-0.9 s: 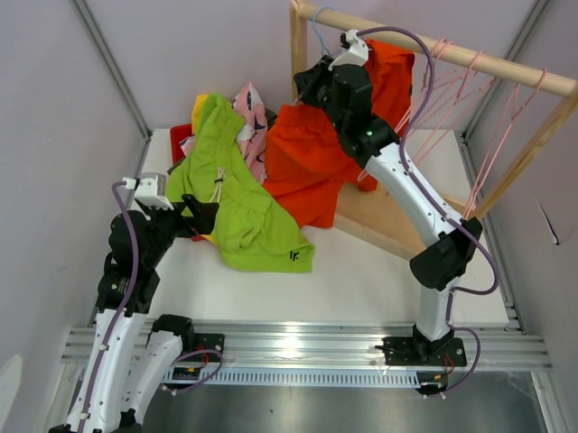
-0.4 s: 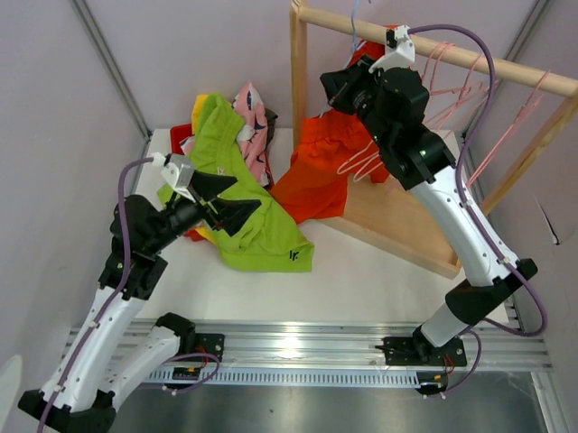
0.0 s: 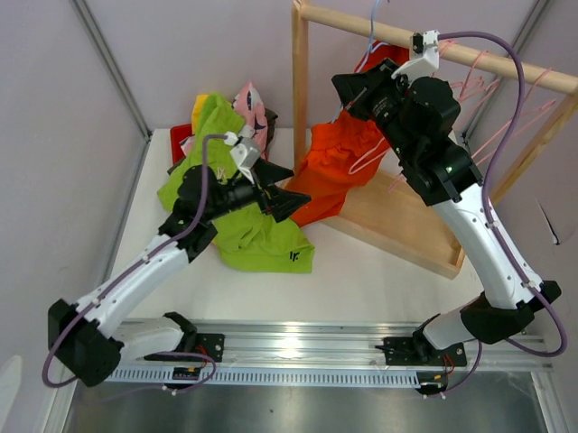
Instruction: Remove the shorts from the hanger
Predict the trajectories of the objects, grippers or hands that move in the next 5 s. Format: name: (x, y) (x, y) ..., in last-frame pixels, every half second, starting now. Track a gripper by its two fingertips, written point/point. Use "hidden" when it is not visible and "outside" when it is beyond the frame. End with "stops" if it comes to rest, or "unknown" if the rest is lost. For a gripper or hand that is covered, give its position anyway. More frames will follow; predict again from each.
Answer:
orange shorts: (354, 140) (360, 142) (365, 157) (364, 159) (351, 169) (330, 195) (310, 206) (272, 207) (234, 197) (211, 165) (202, 143)
blue wire hanger: (371, 68) (380, 76) (379, 91) (379, 88) (370, 76) (349, 70) (367, 82) (375, 95) (381, 105) (390, 104) (388, 92)
robot's left gripper: (293, 173)/(310, 196) (326, 184)/(326, 184) (307, 258)/(307, 258) (339, 190)/(339, 190) (304, 174)/(304, 174) (269, 188)/(269, 188) (260, 194)/(260, 194) (217, 168)/(217, 168) (194, 127)/(194, 127) (154, 53)/(154, 53) (133, 13)/(133, 13)
robot's right gripper: (338, 76)/(338, 76) (347, 80)/(347, 80) (352, 76)/(352, 76) (346, 92)/(346, 92) (328, 72)/(327, 72) (321, 55)/(321, 55) (351, 52)/(351, 52) (348, 75)/(346, 83) (354, 95)/(360, 125) (368, 112)/(385, 138) (397, 136)/(418, 158)

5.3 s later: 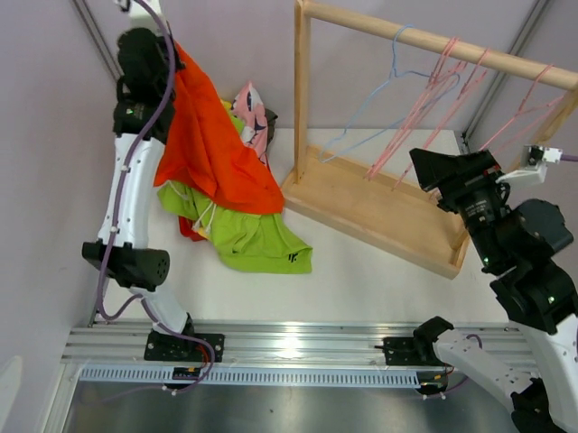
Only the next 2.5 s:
orange shorts: (212, 149) (210, 160) stops
robot's left gripper: (163, 40)/(163, 40) (206, 145)/(236, 142) (155, 111)/(196, 110) (160, 207)/(197, 207) (158, 228)/(193, 226) (158, 229)/(193, 226)
robot's right gripper: (412, 148)/(432, 165) (418, 160)/(438, 170) (426, 172)/(447, 177) (393, 218)/(419, 218) (420, 233)/(449, 239) (417, 236)/(447, 240)

